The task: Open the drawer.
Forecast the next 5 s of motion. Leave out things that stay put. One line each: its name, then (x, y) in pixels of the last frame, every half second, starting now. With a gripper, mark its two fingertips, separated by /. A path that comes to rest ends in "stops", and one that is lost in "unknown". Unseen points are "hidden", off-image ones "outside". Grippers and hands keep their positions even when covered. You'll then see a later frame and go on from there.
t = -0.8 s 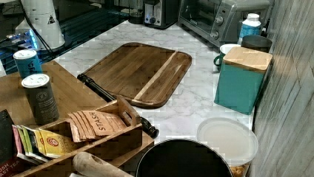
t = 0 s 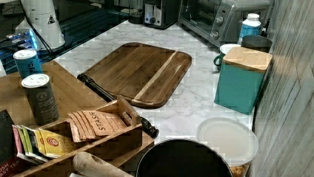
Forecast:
black robot gripper: outside outside outside (101, 67)/(139, 63) (106, 74)/(140, 70) (107, 82)/(139, 79) (105, 90)/(137, 88) (103, 98)/(134, 98) (107, 102)/(136, 106) (107, 102)/(132, 106) (106, 101)/(128, 106)

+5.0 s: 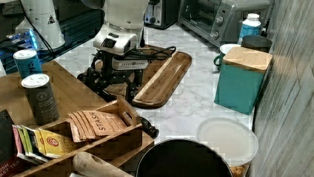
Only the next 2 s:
wooden drawer with black handle: (93, 118) (94, 117) (101, 113) (111, 109) (117, 106)
black robot gripper: (106, 101)/(128, 106) (106, 100)/(128, 105) (112, 97)/(136, 102) (119, 93)/(144, 98) (123, 90)/(150, 96)

